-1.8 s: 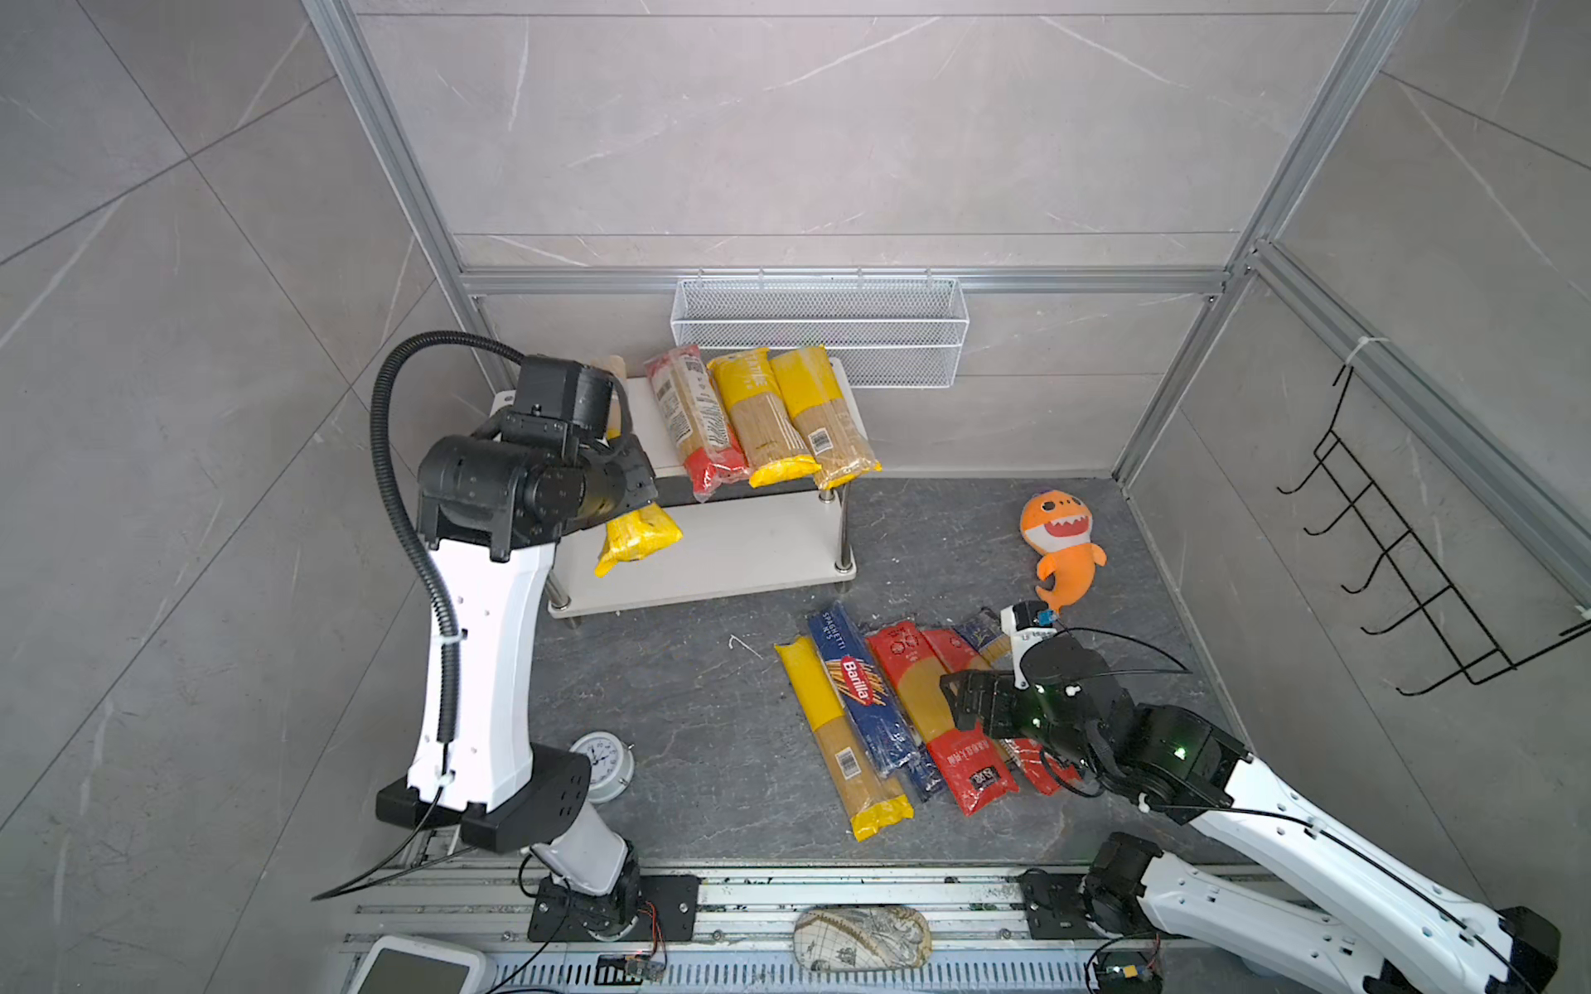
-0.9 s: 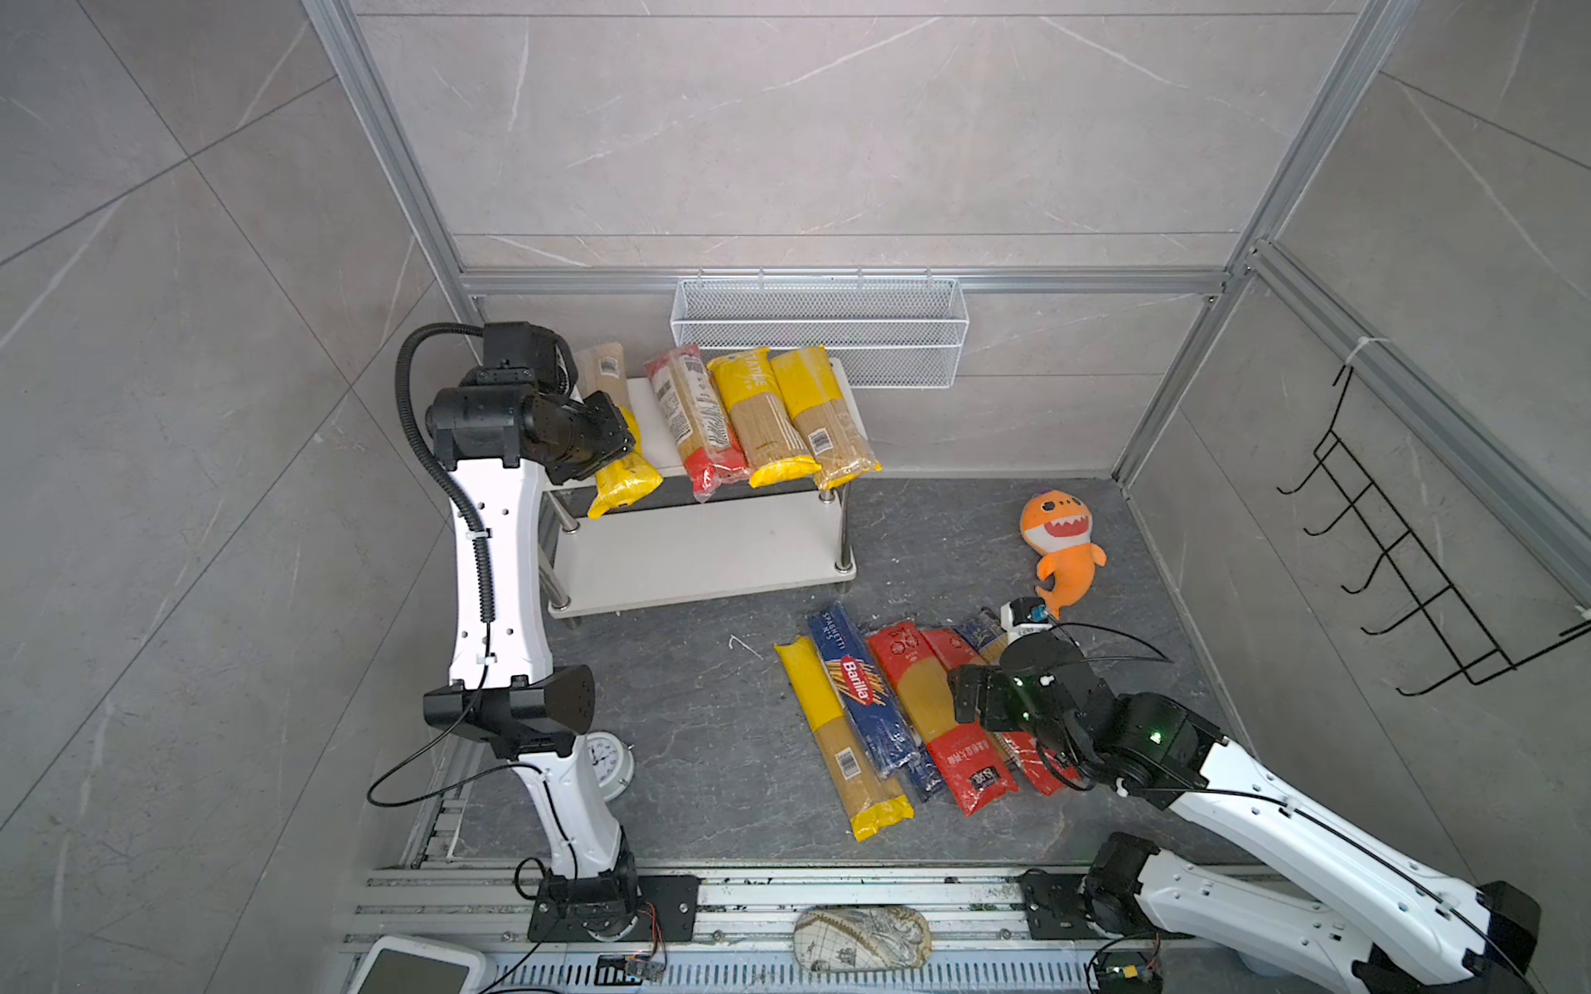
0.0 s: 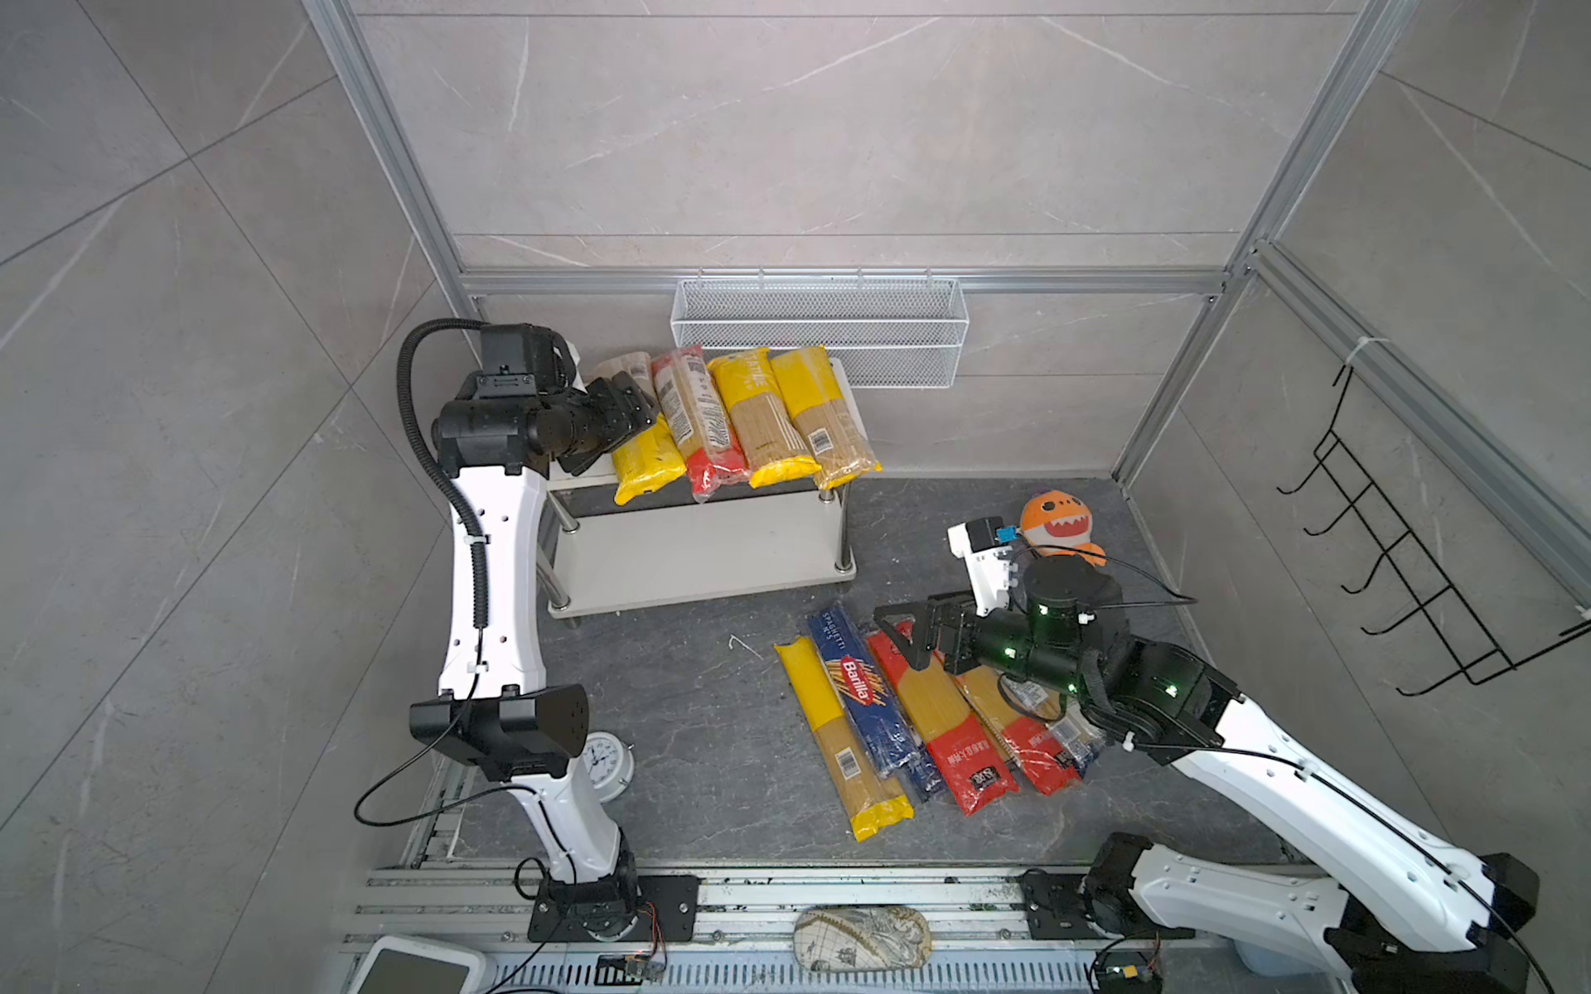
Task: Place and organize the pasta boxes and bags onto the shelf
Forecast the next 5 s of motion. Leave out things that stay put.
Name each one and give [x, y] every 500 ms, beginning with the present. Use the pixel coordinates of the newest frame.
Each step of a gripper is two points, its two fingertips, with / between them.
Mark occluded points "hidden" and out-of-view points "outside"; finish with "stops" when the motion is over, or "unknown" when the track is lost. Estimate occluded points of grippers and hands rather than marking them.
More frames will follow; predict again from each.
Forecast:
blue Barilla pasta bag: [863, 688] [863, 688] [863, 688] [863, 688] [863, 688] [863, 688] [865, 706] [802, 698] [706, 616] [620, 463] [540, 442]
robot's left gripper: [612, 439]/[659, 406] [586, 546]/[639, 507] [678, 712]/[730, 684] [799, 703]/[857, 691] [836, 703]/[893, 690] [849, 706]/[906, 693] [868, 724]/[886, 720] [809, 733]/[830, 730] [695, 653]/[721, 649] [625, 494]/[650, 486] [525, 472]/[549, 463]
robot's right gripper: [876, 614]/[927, 602] [864, 613]/[910, 596] [915, 668]/[958, 647] [962, 692]/[1019, 680] [968, 735]/[1031, 733] [969, 734]/[1031, 732] [968, 734]/[1030, 732] [934, 704]/[987, 696] [859, 625]/[906, 615] [779, 546]/[828, 533] [763, 546]/[815, 530]

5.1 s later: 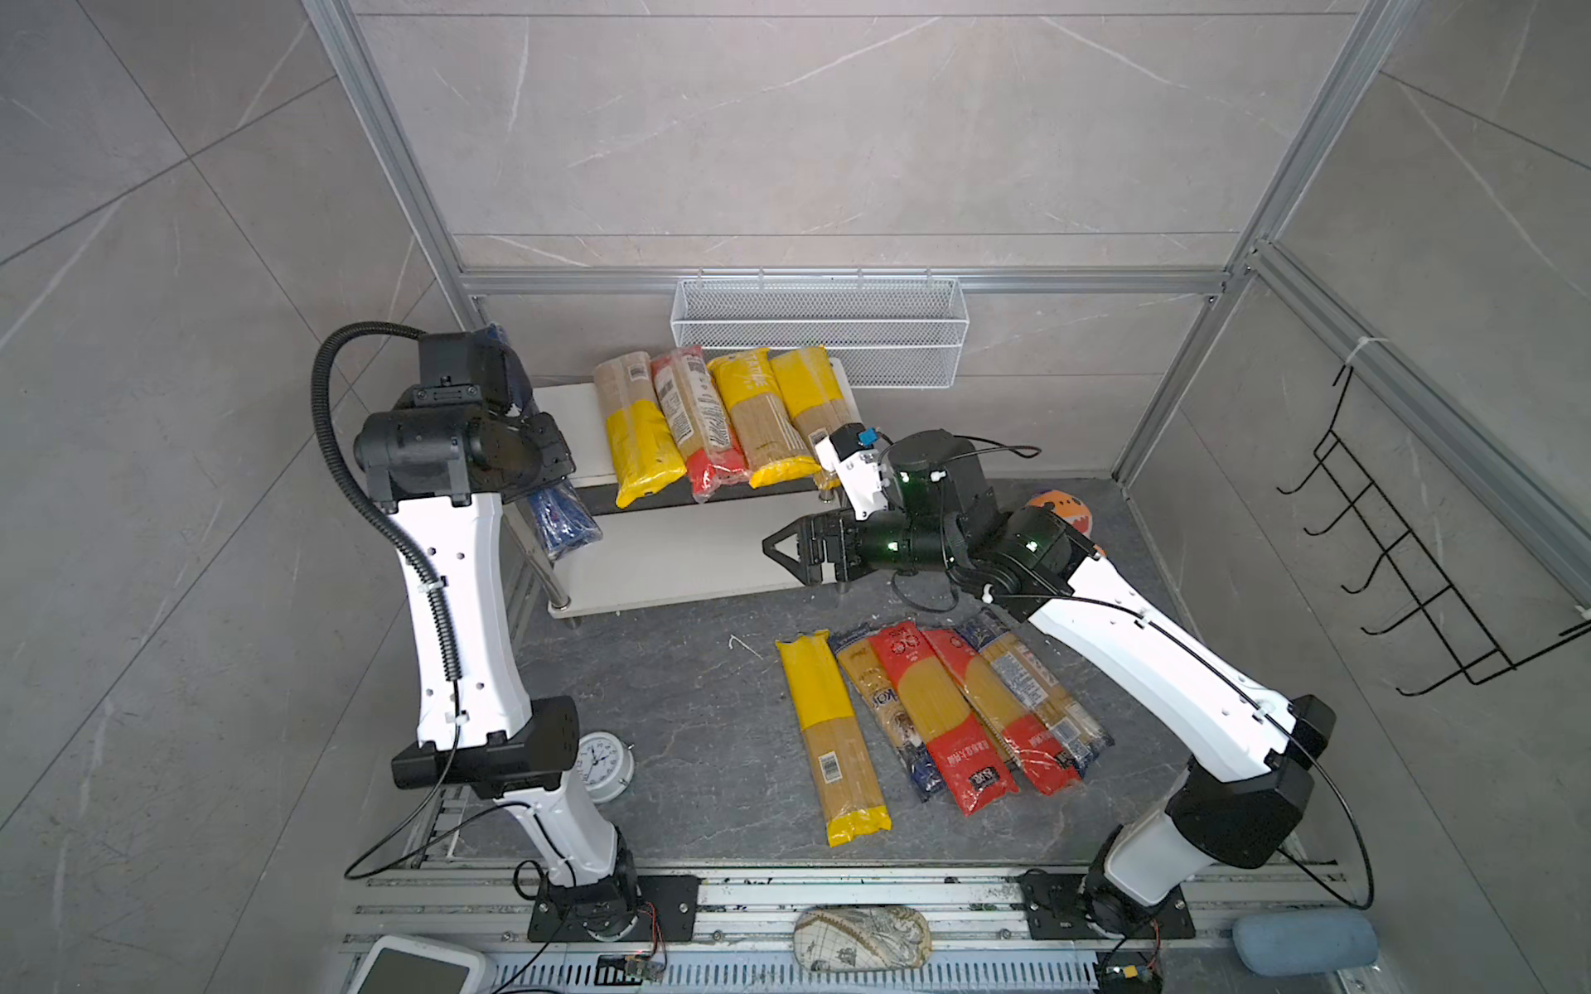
blue Barilla pasta bag: [529, 442] [538, 419] [556, 412] [572, 430] stops
robot's left gripper: [530, 471]/[553, 461] [540, 443]/[560, 434] [545, 430]/[583, 411] [534, 414]/[590, 389] [512, 482]/[576, 443] [612, 653]/[669, 616] [739, 712]/[803, 699] [796, 747]/[861, 741] [814, 761]/[878, 758] [826, 765]/[853, 762] [804, 775]/[817, 773]
robot's right gripper: [765, 548]/[818, 532] [787, 557]/[842, 544] [794, 557]/[848, 547] [801, 559]/[854, 551] [834, 574]/[886, 563] [887, 632]/[939, 618] [918, 700]/[970, 691] [951, 745]/[1005, 743] [966, 754]/[1019, 752] [972, 755]/[1023, 752] [947, 746]/[999, 744]

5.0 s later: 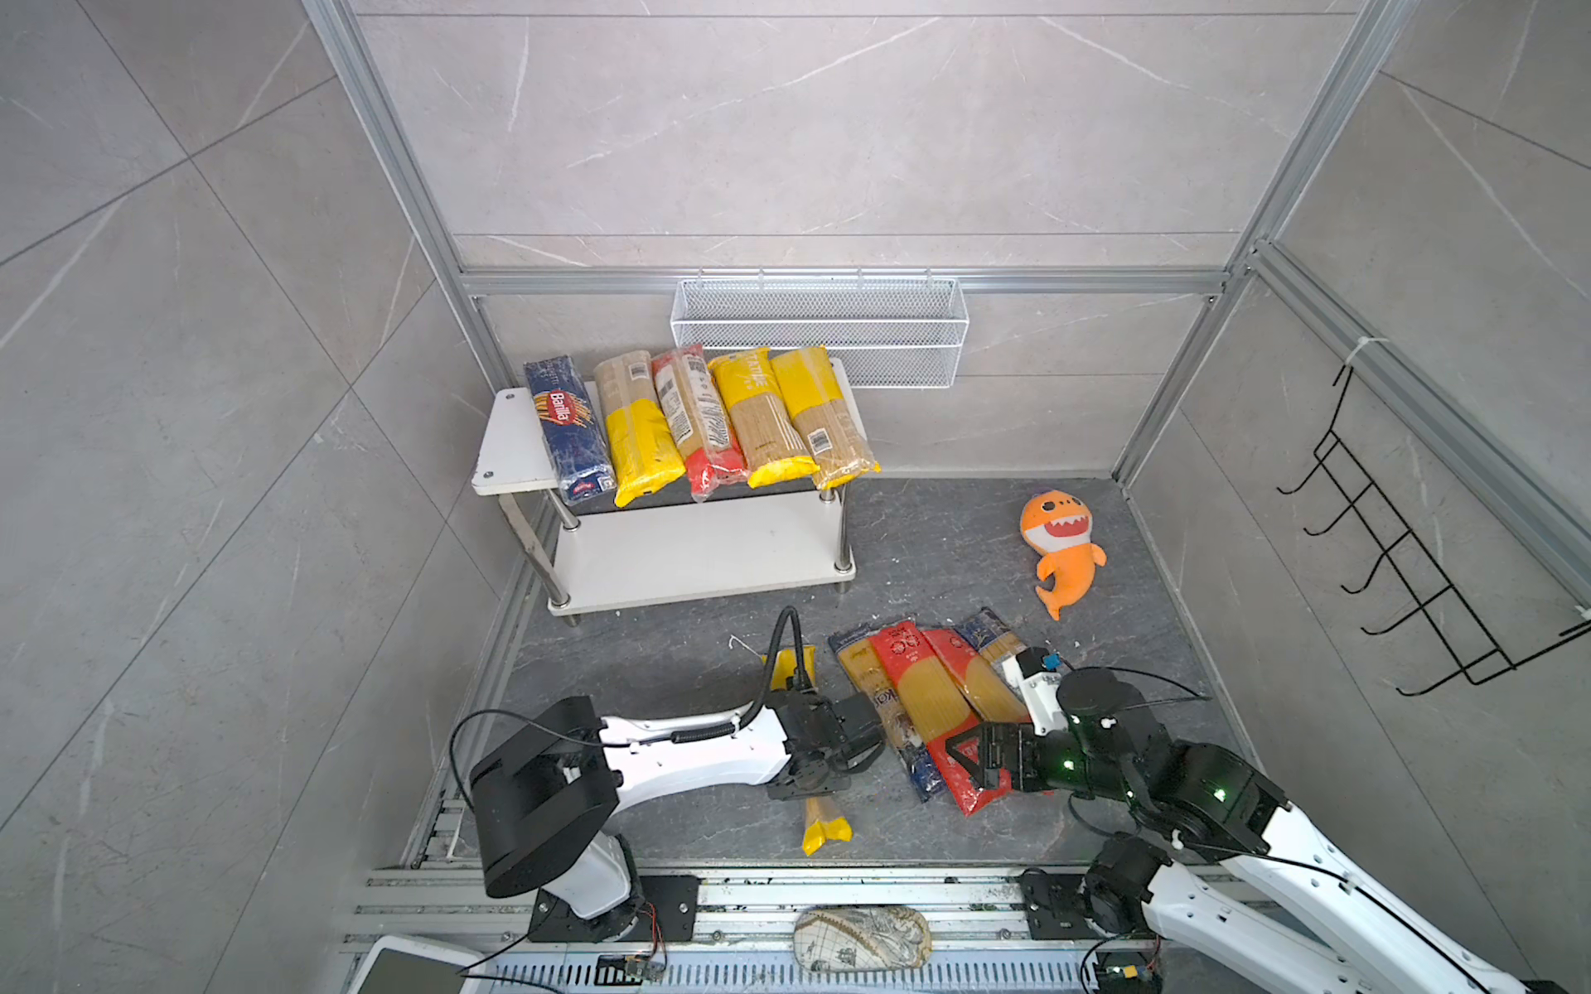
yellow pasta bag: [808, 748] [731, 718] [636, 688] [619, 602] [579, 455] [547, 410] [440, 417] [467, 410] [487, 403] [505, 410] [512, 435]
robot's left gripper: [804, 775]/[817, 773] [726, 752]/[742, 749] [644, 734]/[660, 728] [646, 665]/[662, 659] [614, 527]/[633, 520] [555, 470]/[575, 466] [465, 470]/[483, 464] [483, 451]/[498, 444] [500, 441]/[514, 435] [501, 428]/[526, 417] [490, 408]/[523, 395]
robot's right gripper: [947, 746]/[999, 744] [900, 712]/[948, 711] [872, 683]/[918, 679] [858, 657]/[903, 650] [851, 645]/[896, 637] [849, 638]/[895, 630] [858, 640]/[907, 632] stops

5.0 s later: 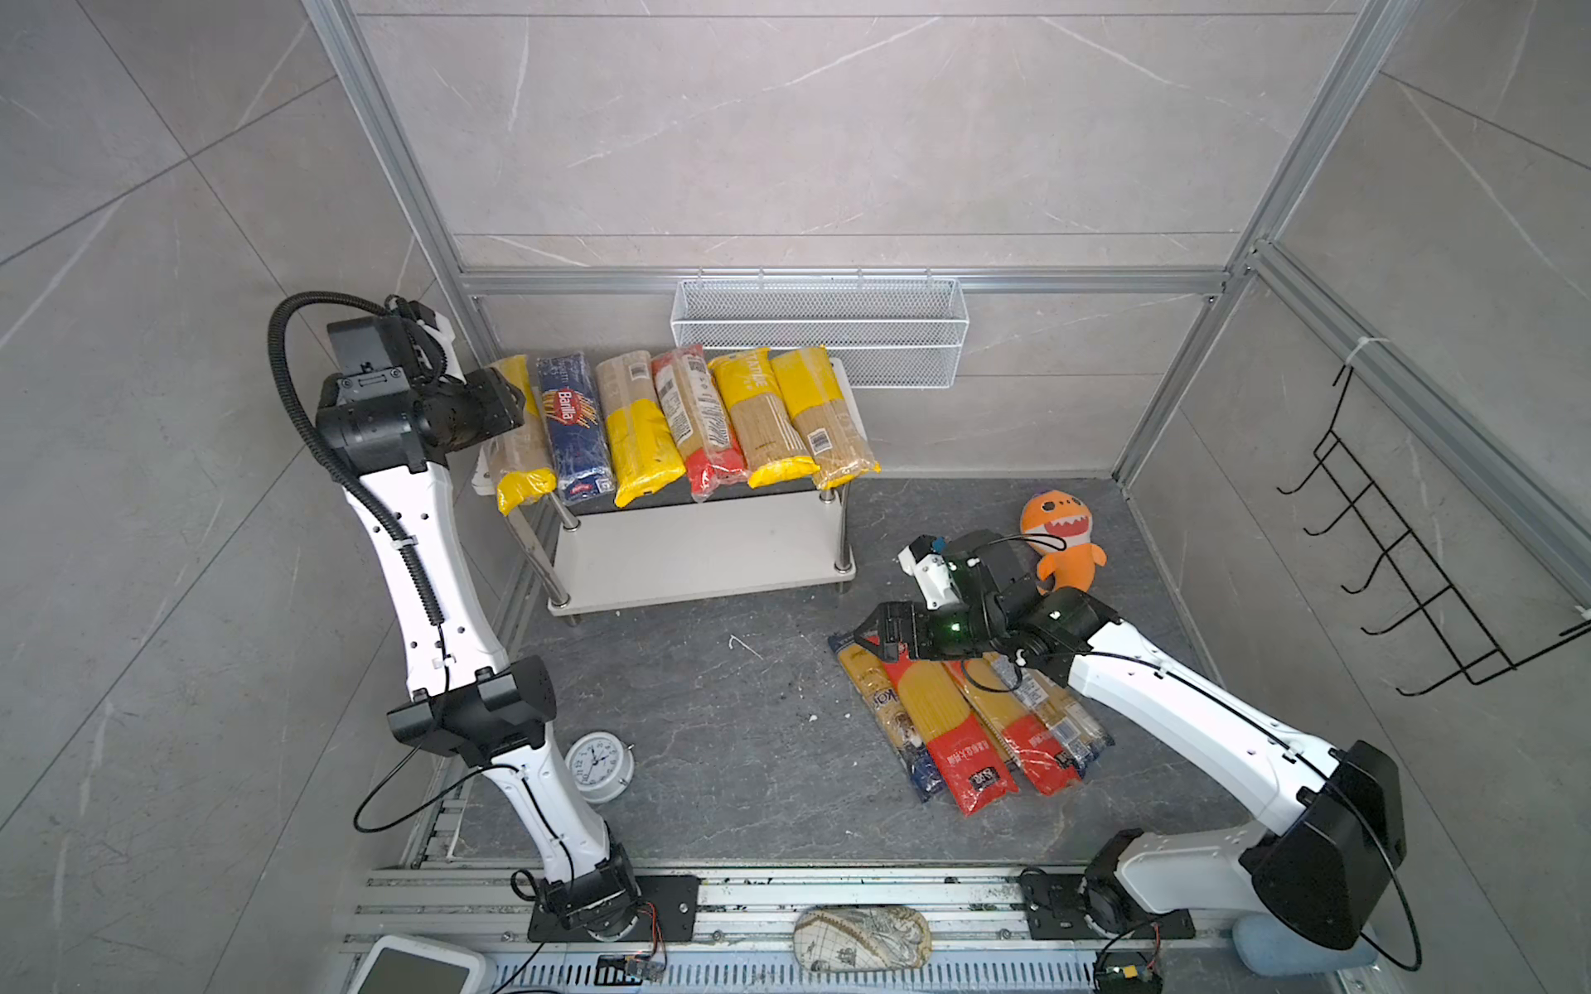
red spaghetti bag: [942, 716] [942, 716] [942, 716] [942, 716] [942, 716] [942, 716] [942, 716] [942, 716] [939, 714] [925, 708] [909, 707]
robot's left gripper: [490, 408]/[523, 395] [494, 450]/[535, 430] [576, 591]/[609, 568] [627, 677]/[657, 660] [648, 693]/[671, 674] [667, 690]/[691, 669] [738, 670]/[772, 662] [795, 682]/[832, 679] [770, 682]/[812, 678] [726, 688]/[768, 681] [685, 703]/[729, 692]
robot's right gripper: [856, 637]/[907, 637] [871, 634]/[923, 632] [901, 668]/[956, 664] [925, 679]/[985, 680] [942, 695]/[1005, 699] [934, 713]/[996, 717] [928, 708]/[990, 709] [935, 724]/[998, 726] [925, 755]/[987, 752] [923, 747]/[949, 745] [910, 747]/[931, 747]

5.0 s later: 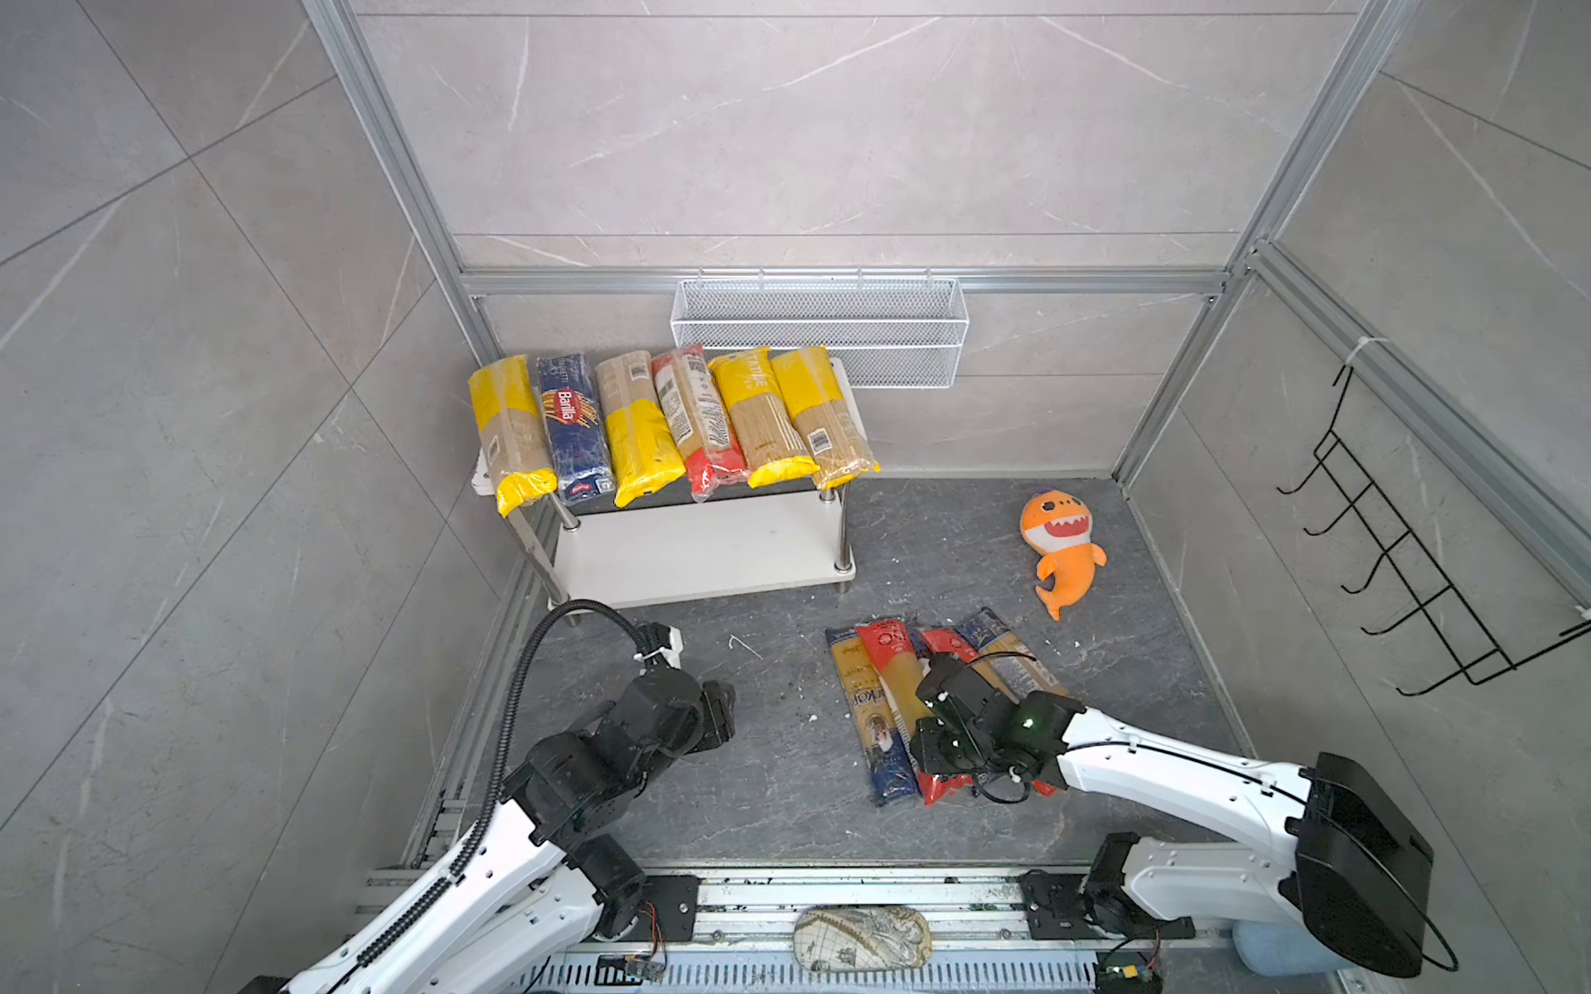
red spaghetti bag: [912, 708] [861, 694] [735, 647] [638, 586] [638, 537] [641, 544] [637, 550] [631, 553] stops
robot's left gripper: [688, 702]/[731, 691] [648, 724]/[695, 710] [588, 739]/[640, 713] [557, 744]/[612, 715] [550, 748]/[605, 718] [544, 747]/[599, 717] [531, 754]/[585, 723] [526, 761]/[578, 729] [528, 759]/[582, 727] [568, 743]/[620, 715] [661, 729]/[709, 706]
robot's right gripper: [911, 748]/[932, 748] [865, 731]/[883, 732] [739, 683]/[754, 685] [642, 619]/[653, 623] [634, 568]/[645, 572] [640, 580]/[654, 584] [621, 572]/[652, 583] [613, 564]/[642, 575] [620, 562]/[649, 573] [682, 630]/[719, 633] [791, 679]/[833, 673]

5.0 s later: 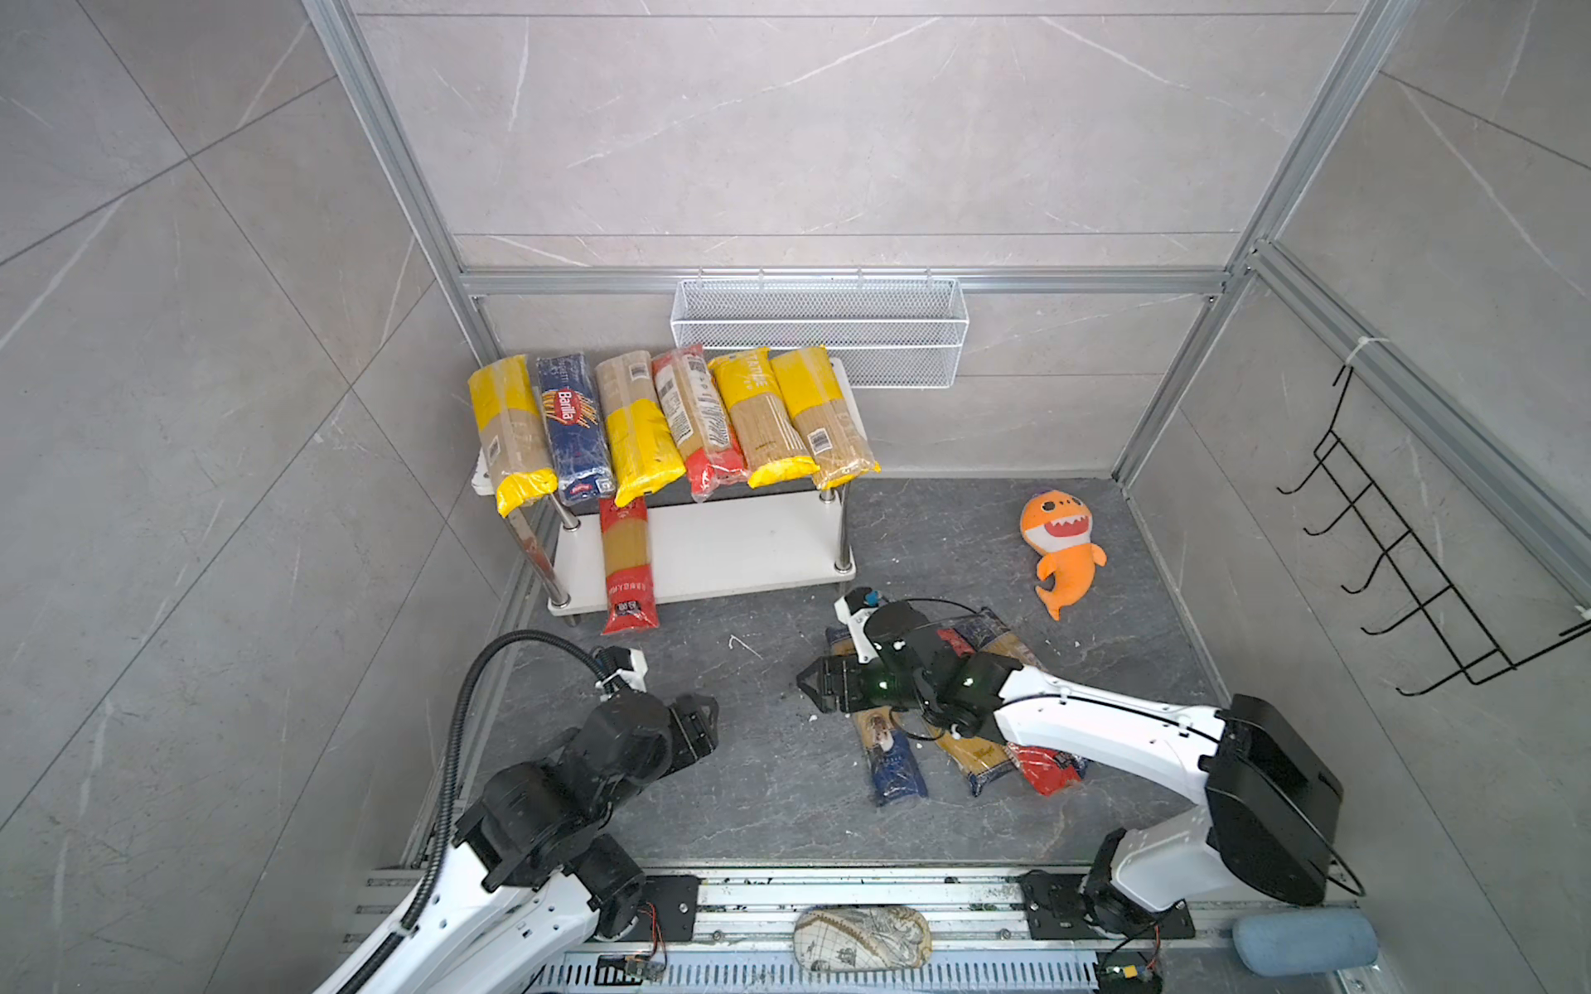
clear and navy spaghetti bag: [875, 713] [875, 713] [872, 714] [859, 720] [845, 726] [783, 707] [743, 659] [694, 586] [677, 559] [671, 547] [671, 547]
robot's left gripper: [667, 727]/[715, 705] [729, 719]/[775, 702] [738, 717]/[786, 704] [709, 719]/[756, 705] [653, 729]/[703, 712] [592, 749]/[644, 727] [579, 748]/[631, 725] [577, 744]/[629, 722] [564, 745]/[618, 723] stops
robot's right gripper: [798, 681]/[840, 675] [862, 735]/[908, 728] [862, 756]/[909, 747] [864, 743]/[881, 740] [848, 763]/[867, 760] [785, 742]/[802, 739] [744, 691]/[759, 691] [687, 611]/[702, 611] [660, 580]/[676, 580] [653, 573]/[685, 573] [660, 588]/[703, 585]

